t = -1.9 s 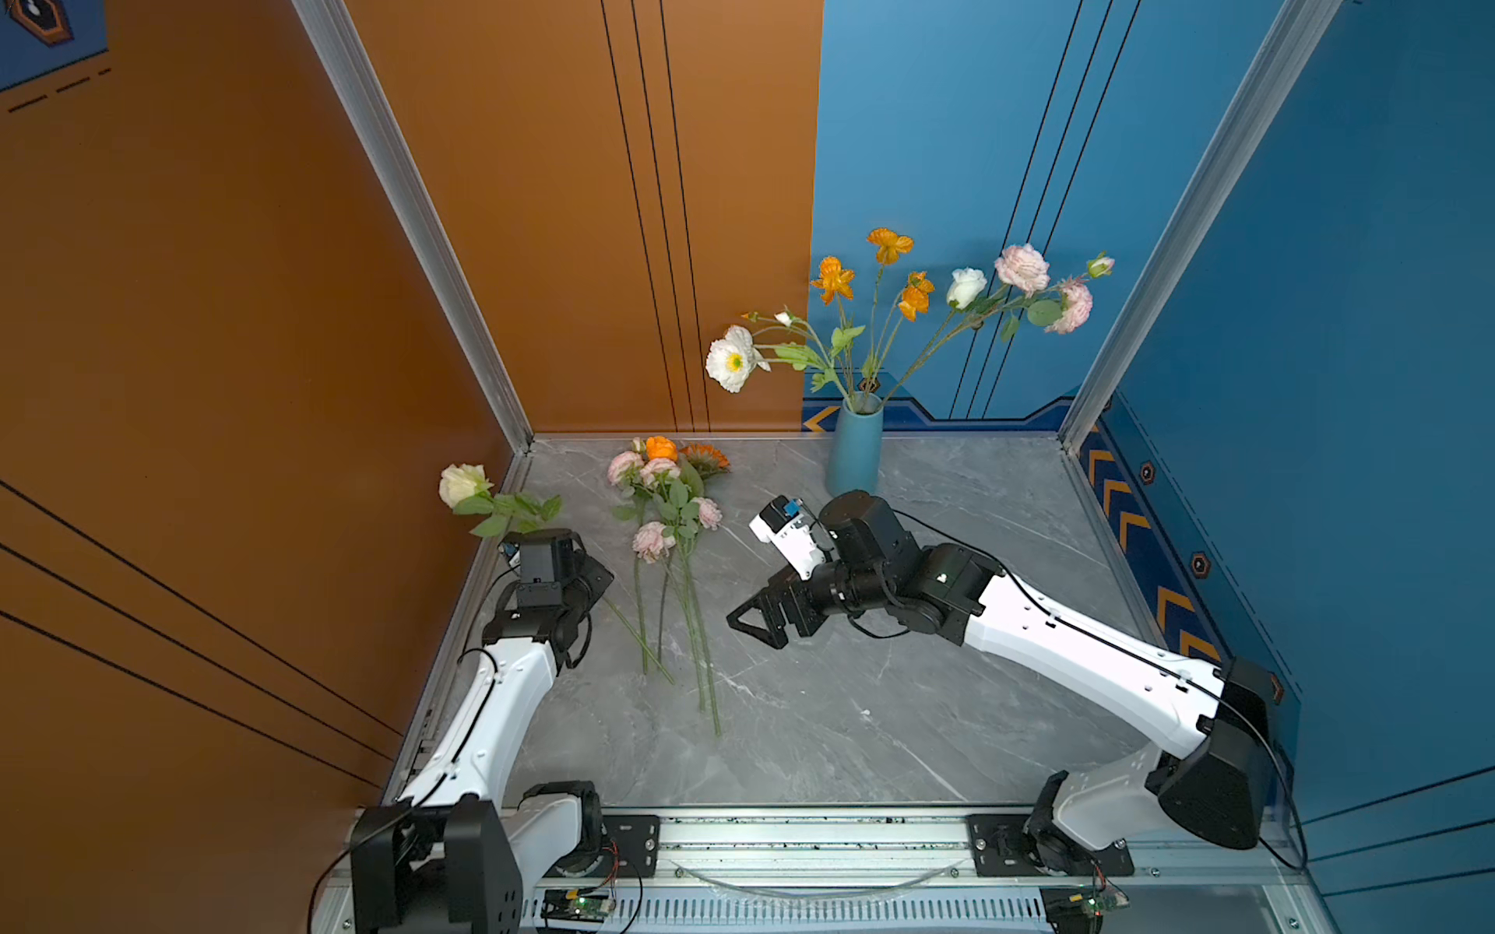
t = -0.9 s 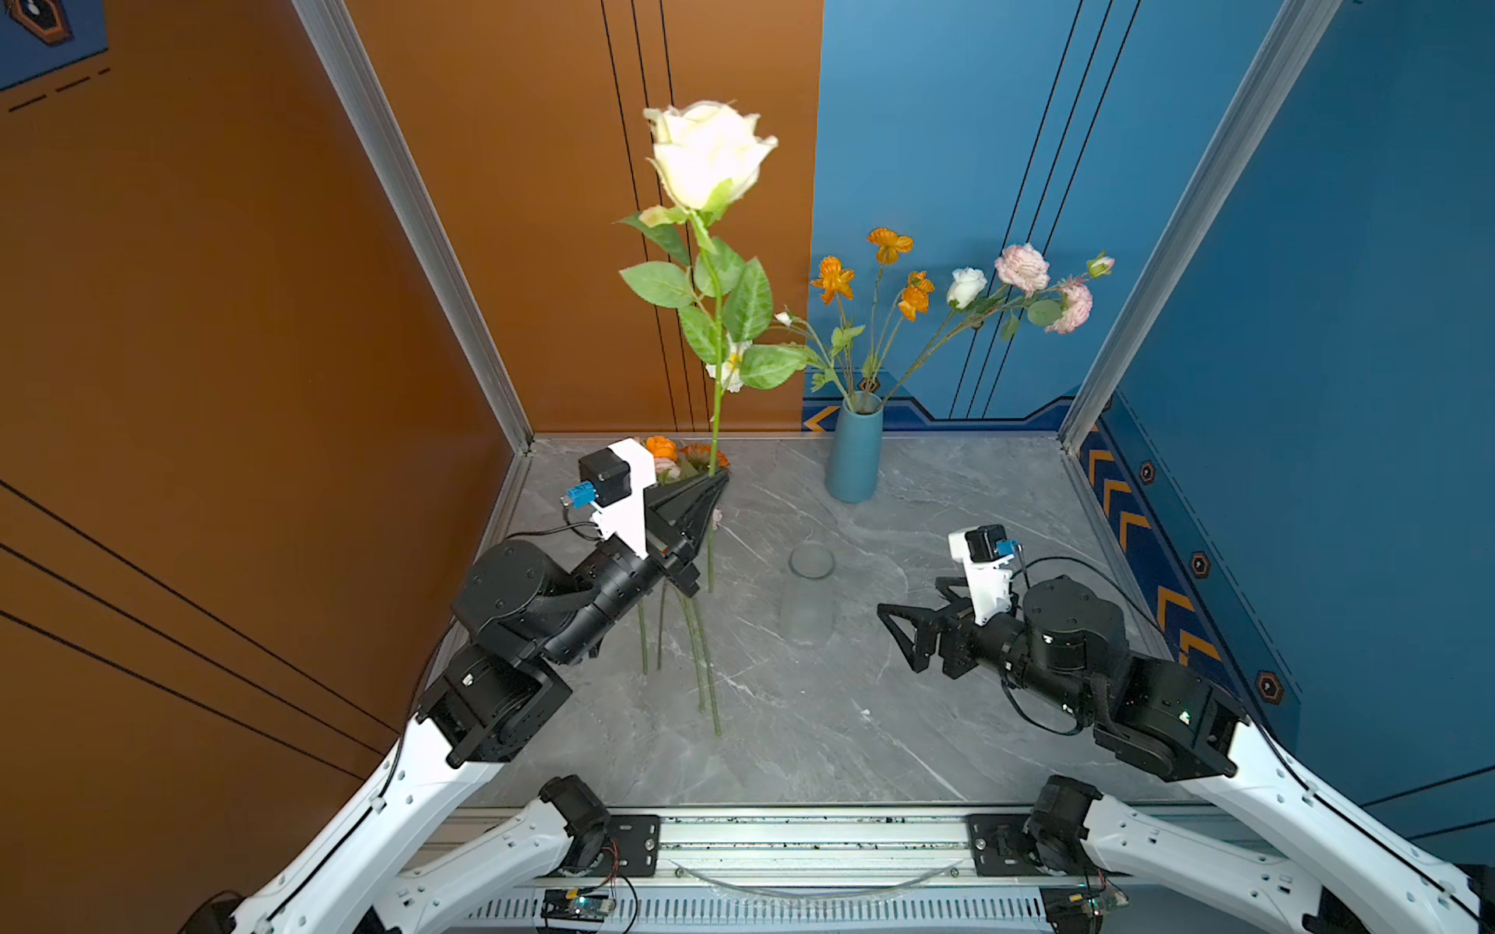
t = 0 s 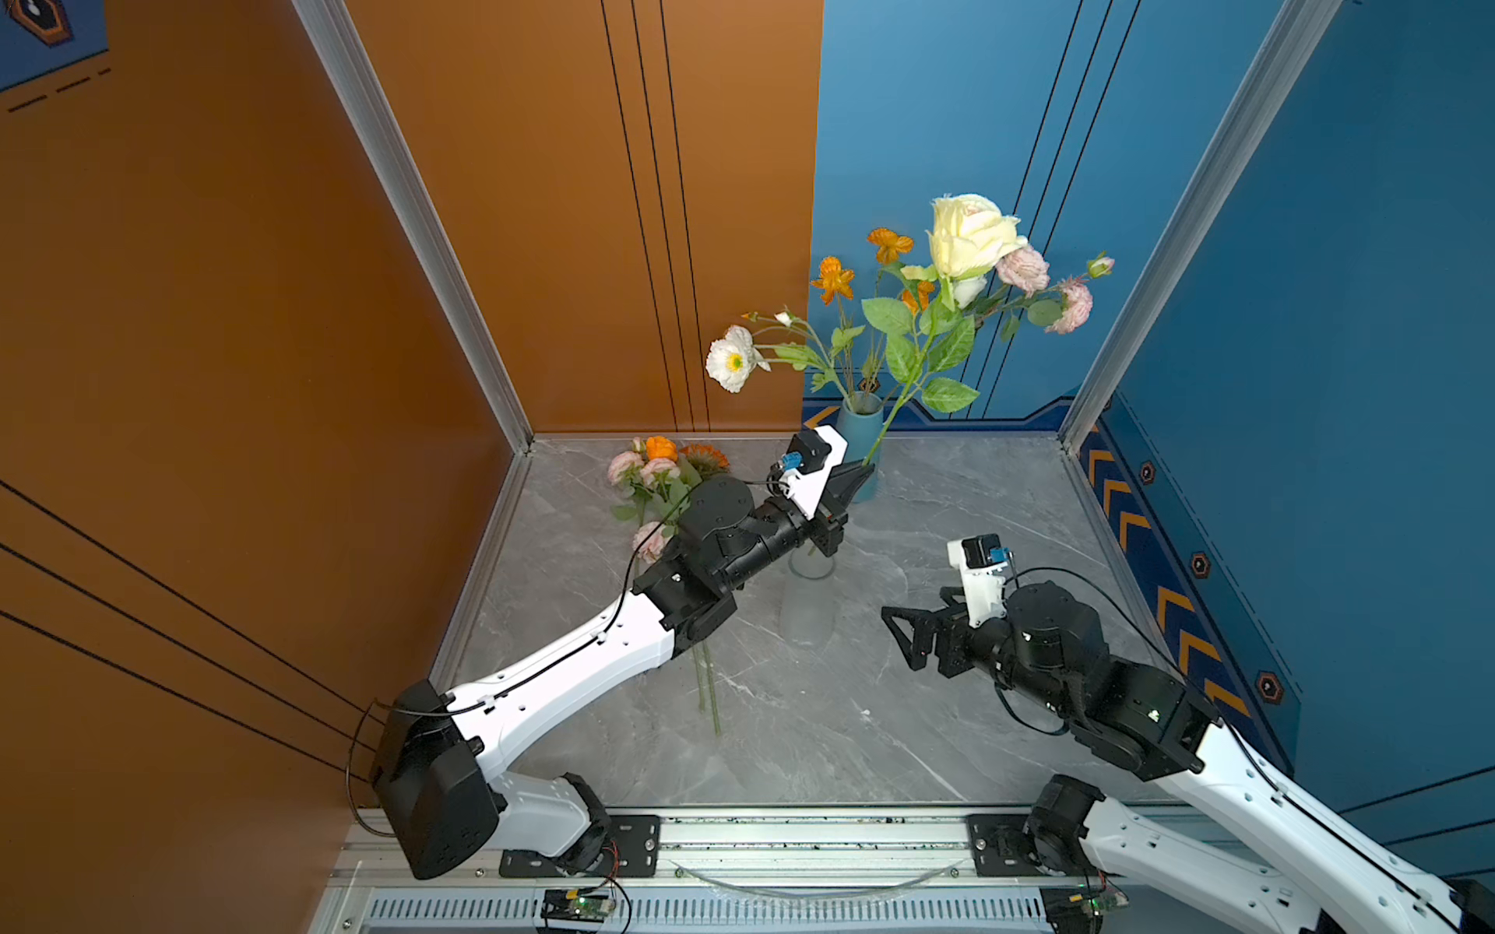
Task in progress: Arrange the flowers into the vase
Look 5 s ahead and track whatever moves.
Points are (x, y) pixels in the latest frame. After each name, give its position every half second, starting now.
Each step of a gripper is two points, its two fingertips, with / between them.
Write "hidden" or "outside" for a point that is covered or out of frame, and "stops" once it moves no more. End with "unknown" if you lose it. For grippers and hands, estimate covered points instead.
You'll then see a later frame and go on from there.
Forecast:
cream white rose: (918, 355) (913, 409) (908, 464) (906, 486) stops
long leafy pink flower spray: (668, 542) (668, 542) (668, 542) (668, 542) (668, 542) (668, 542) (668, 542) (668, 542) (670, 540) (655, 508) (631, 477)
robot's left gripper: (868, 463)/(871, 466) (856, 513)/(858, 515) (850, 535)/(854, 540) (832, 538)/(850, 555) (761, 526)/(792, 543) (666, 564)/(685, 561) (687, 585)/(699, 581) (690, 591)/(702, 586) (693, 584)/(695, 583) (682, 563)/(684, 562) (659, 545)/(661, 544)
robot's right gripper: (884, 612)/(939, 594) (868, 613)/(922, 594) (861, 616)/(913, 597) (863, 616)/(915, 598) (846, 640)/(896, 619) (802, 666)/(852, 635) (783, 680)/(833, 644) (783, 680)/(833, 644) (783, 680)/(833, 644) (784, 677)/(834, 642) (800, 667)/(850, 634)

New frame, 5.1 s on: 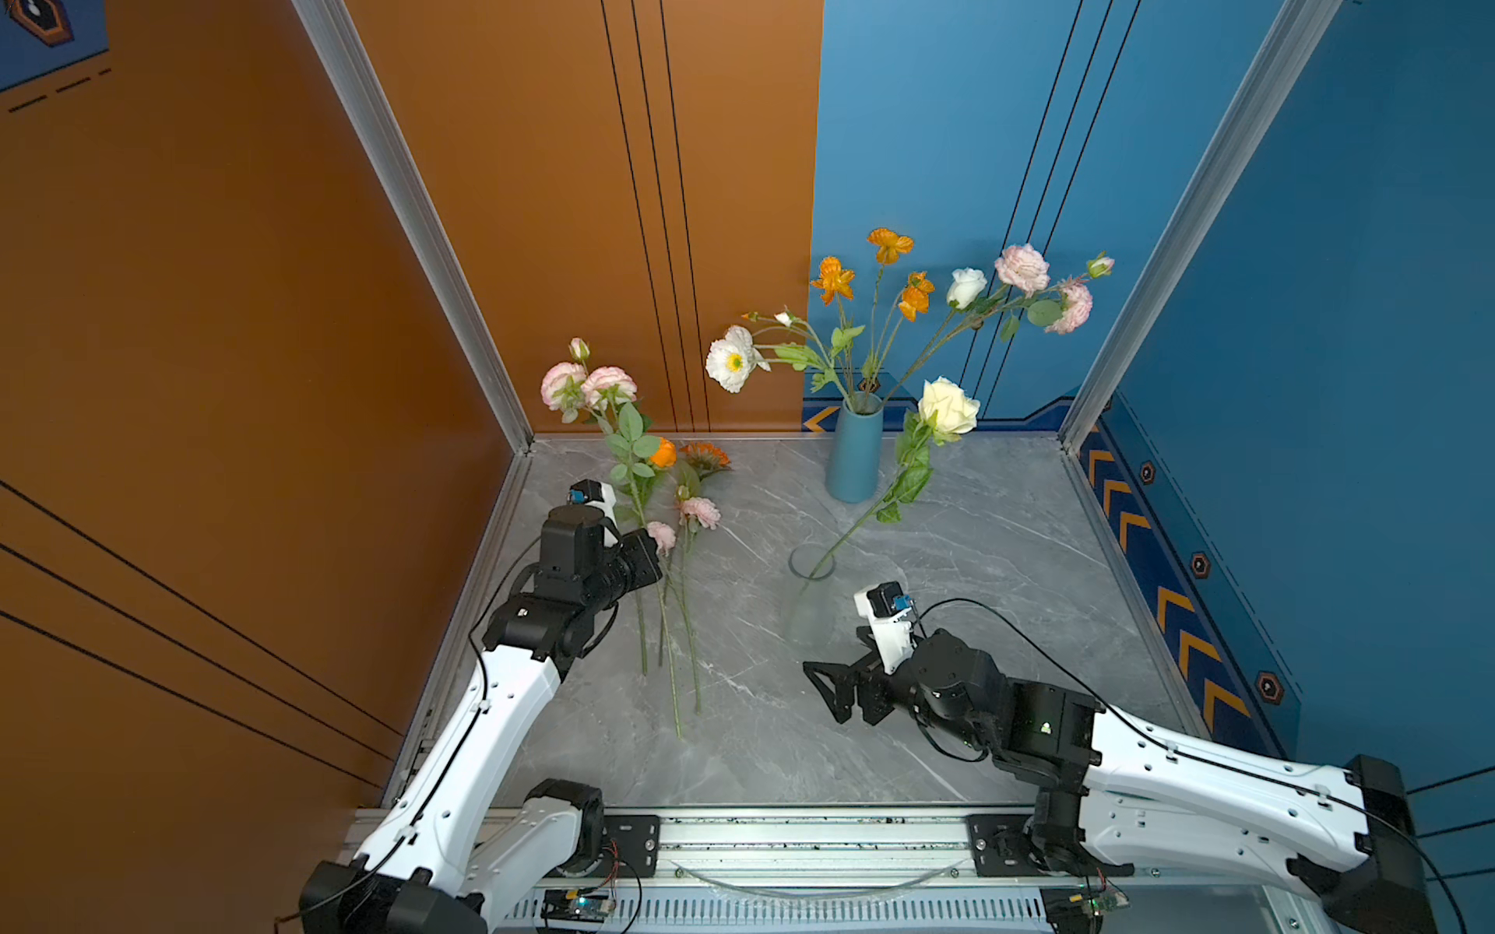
long leafy pink flower spray: (626, 472) (643, 389) (660, 306) (705, 252) (720, 266) (778, 360) (793, 400) (792, 414) (783, 410) stops
white poppy stem: (771, 357) (771, 357) (771, 357) (771, 357) (771, 357) (771, 357) (771, 357) (771, 357) (763, 338) (754, 319) (752, 324)
robot's left gripper: (653, 544)/(655, 544) (650, 528)/(653, 529) (720, 494)/(722, 495) (786, 441)/(788, 443) (800, 437)/(803, 438) (828, 484)/(831, 485) (820, 521)/(823, 522) (816, 529)/(822, 531) (810, 528)/(826, 535) (805, 529)/(834, 541) (794, 530)/(831, 549)
robot's right gripper: (806, 667)/(856, 634) (818, 665)/(870, 634) (861, 641)/(916, 620) (871, 638)/(926, 620) (863, 643)/(918, 623) stops

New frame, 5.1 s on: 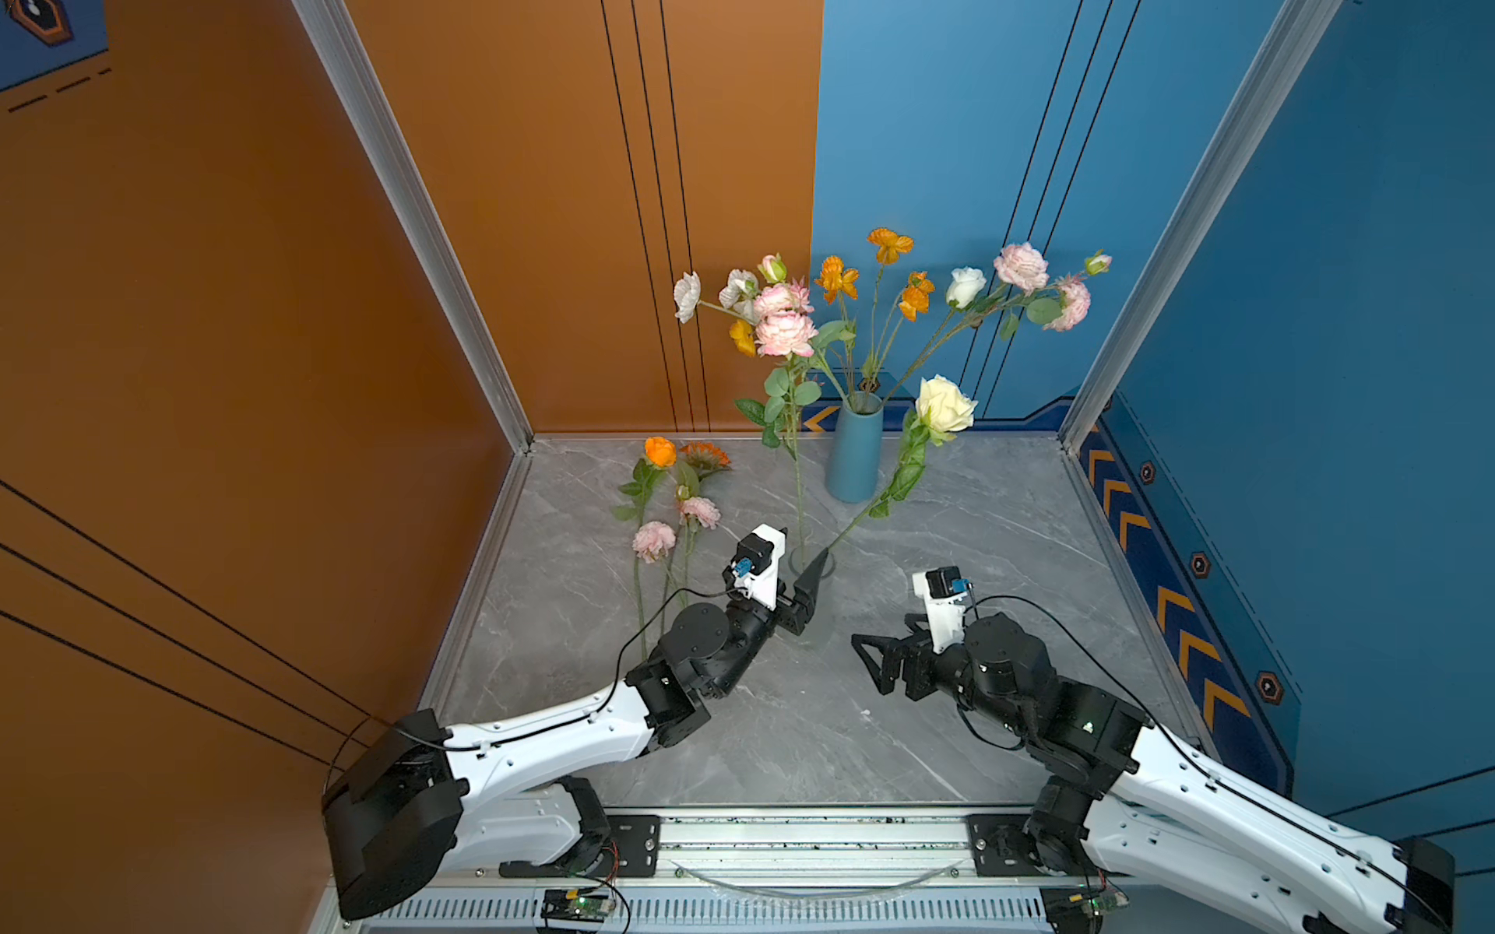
short pink flower spray: (680, 570) (680, 570) (680, 570) (680, 570) (680, 570) (679, 571) (678, 577) (661, 559) (624, 524) (605, 455) (702, 402)
robot's left gripper: (789, 532)/(827, 552) (651, 523)/(687, 525) (652, 591)/(671, 588) (683, 564)/(694, 562) (675, 601)/(692, 596) (680, 595)/(691, 592) (681, 595)/(683, 595) (658, 572)/(660, 572) (633, 569)/(636, 568) (643, 514)/(645, 514) (744, 456)/(746, 457)
robot's right gripper: (854, 640)/(904, 620) (814, 667)/(863, 634) (763, 684)/(813, 643) (729, 691)/(778, 646) (730, 679)/(779, 637) (733, 684)/(781, 642) (741, 679)/(789, 638) (742, 678)/(790, 638) (756, 679)/(804, 638) (796, 660)/(847, 623) (843, 646)/(897, 617)

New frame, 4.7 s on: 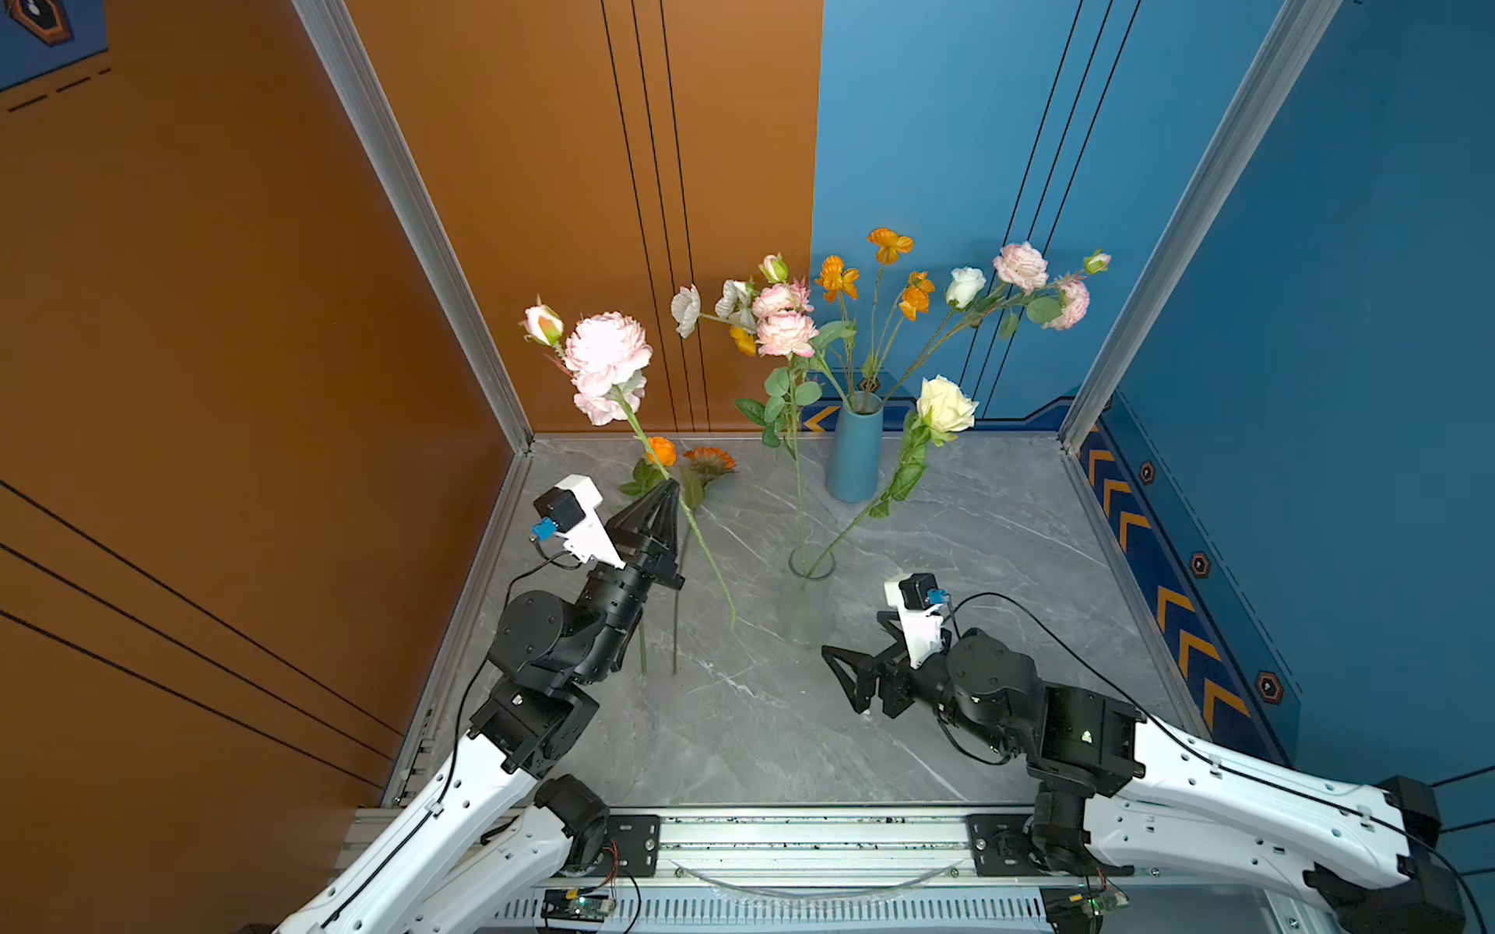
short pink flower spray: (624, 416) (755, 392) (780, 435) (802, 474) (817, 504) (833, 522) stops
robot's left gripper: (677, 482)/(679, 483) (779, 447)/(781, 448) (809, 479)/(812, 480) (810, 515)/(812, 516) (820, 542)/(823, 543) (811, 546)/(841, 560) (779, 540)/(826, 562) (687, 510)/(737, 522) (672, 553)/(697, 551) (680, 519)/(696, 518) (681, 536)/(691, 535)
robot's right gripper: (824, 651)/(876, 618) (845, 649)/(900, 620) (854, 640)/(908, 615) (840, 648)/(893, 622) (836, 646)/(888, 620) (833, 644)/(885, 619) (838, 649)/(890, 623) (833, 657)/(884, 629) (771, 686)/(821, 649) (755, 679)/(804, 643) (748, 678)/(796, 643)

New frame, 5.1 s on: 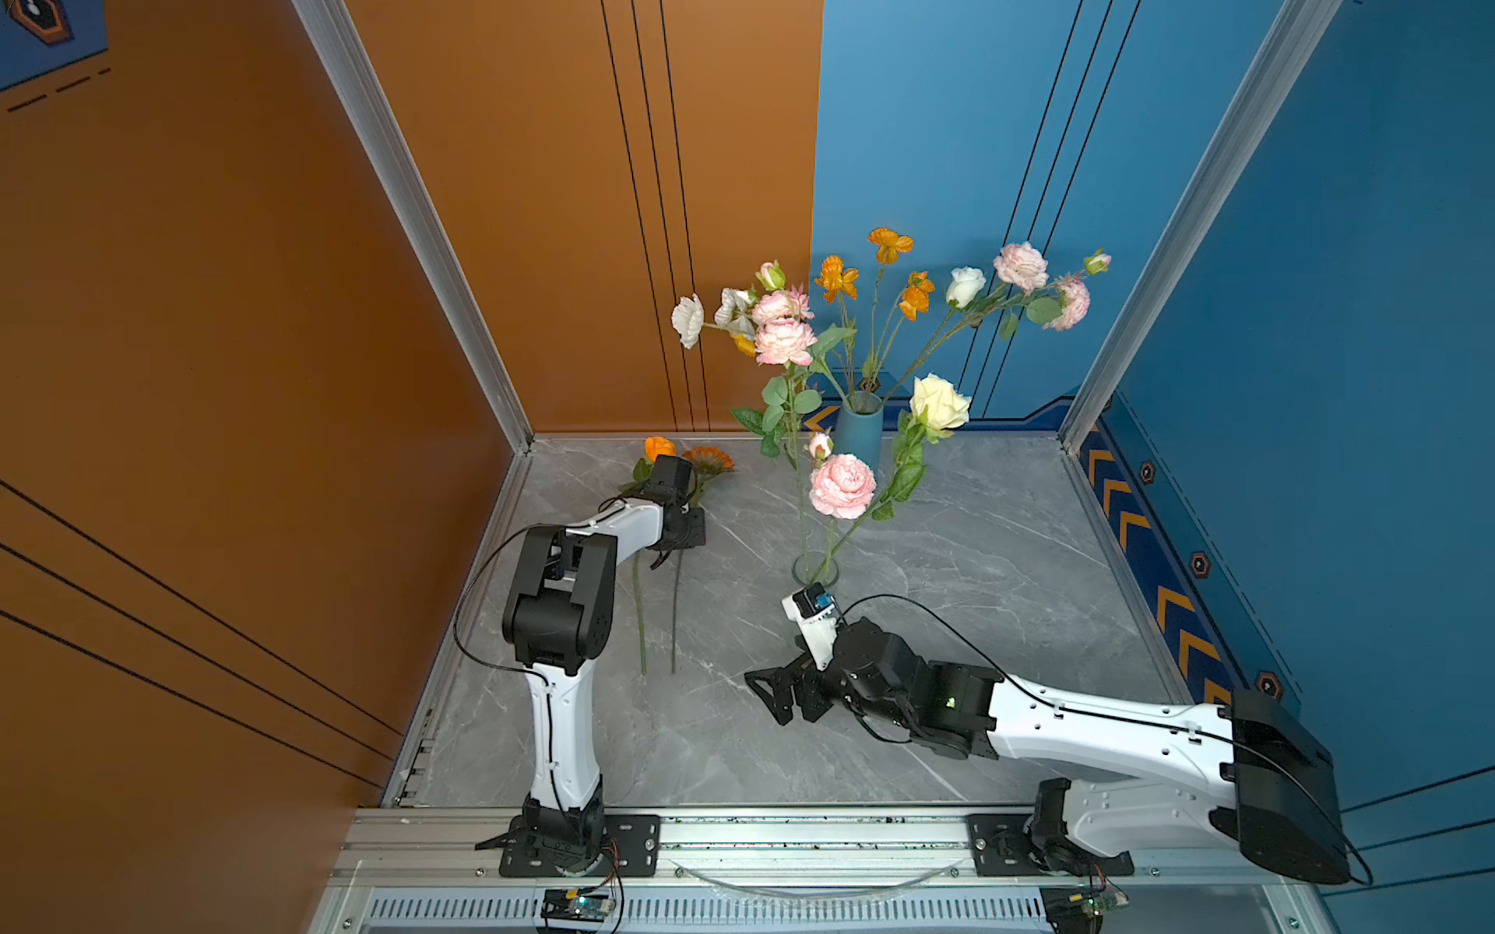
orange sunflower: (698, 518) (689, 530) (668, 509) (677, 474) (686, 439) (700, 412) (732, 418) (764, 425) (790, 434) (794, 453) (785, 472)
robot's left gripper: (683, 536)/(690, 535) (686, 546)/(688, 546) (670, 532)/(672, 532) (657, 523)/(659, 523) (699, 513)/(701, 514) (744, 480)/(746, 481) (782, 464)/(784, 465) (784, 474)/(786, 475) (796, 484)/(798, 484) (794, 511)/(813, 516) (777, 519)/(818, 533)
robot's right gripper: (747, 678)/(795, 643) (748, 676)/(796, 642) (763, 681)/(810, 643) (811, 674)/(860, 639) (861, 655)/(913, 628) (864, 651)/(918, 627) (869, 649)/(922, 627) (851, 653)/(902, 631) stops

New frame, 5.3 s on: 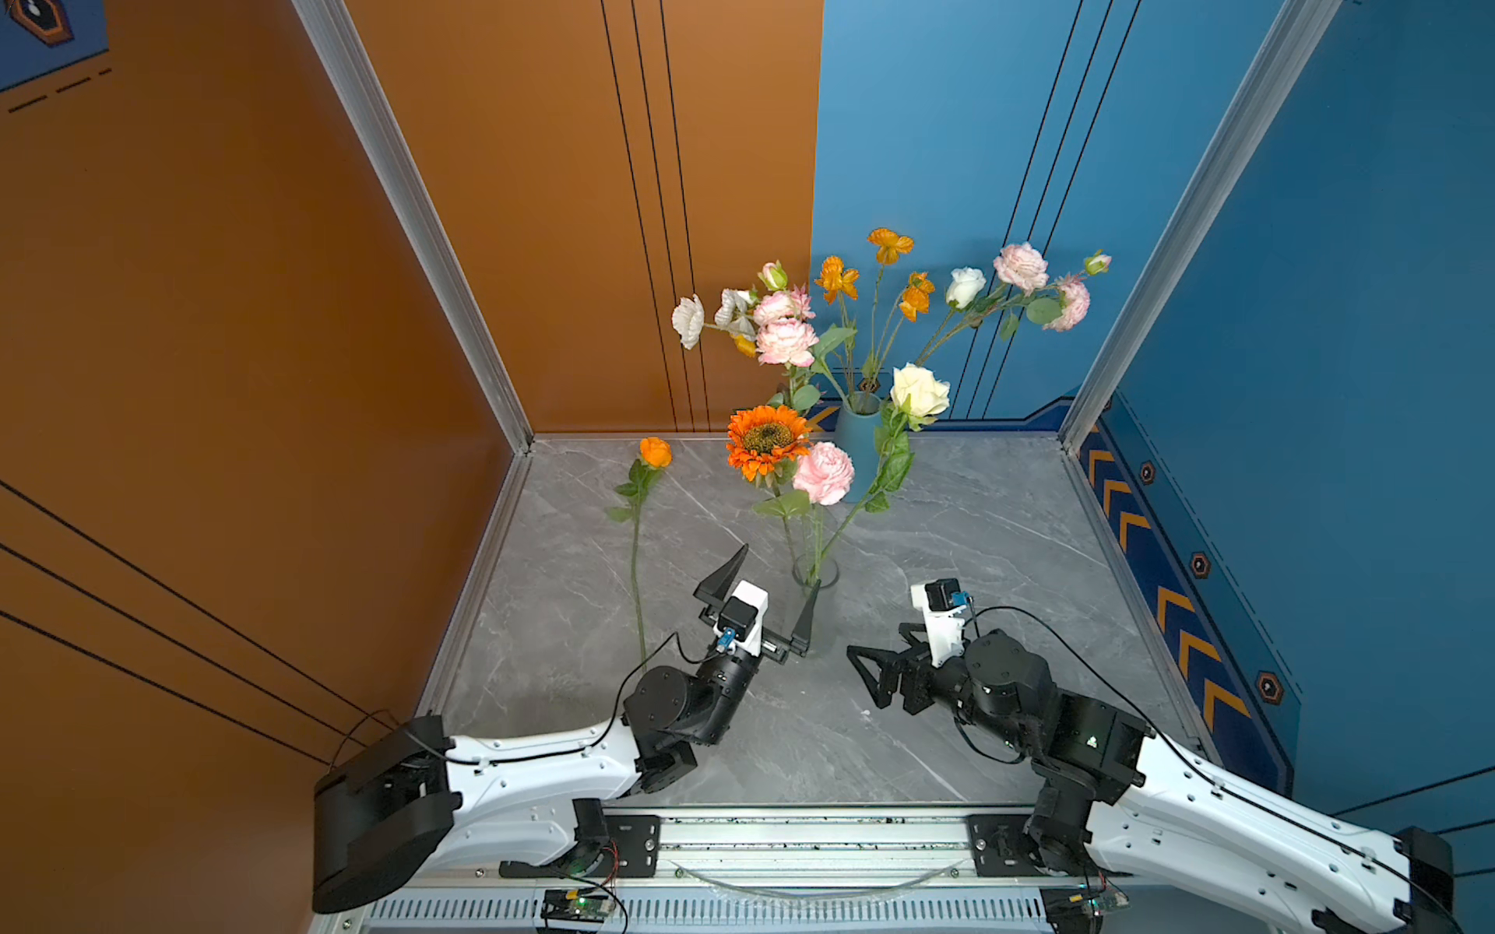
yellow-orange rose: (640, 518) (640, 518) (640, 518) (640, 518) (640, 518) (638, 524) (649, 471) (718, 401) (962, 442) (1059, 461) (981, 406)
robot's left gripper: (751, 547)/(818, 582) (595, 518)/(657, 514) (614, 550)/(640, 543) (624, 545)/(640, 540) (628, 551)/(640, 548) (635, 551)/(637, 550) (619, 530)/(621, 529) (669, 482)/(672, 483) (871, 539)/(873, 541) (929, 494)/(932, 496) (886, 476)/(887, 478)
robot's right gripper: (849, 651)/(898, 630) (835, 662)/(883, 636) (796, 690)/(843, 656) (802, 676)/(850, 646) (798, 676)/(846, 648) (803, 669)/(850, 642) (824, 665)/(871, 638) (870, 668)/(918, 648) stops

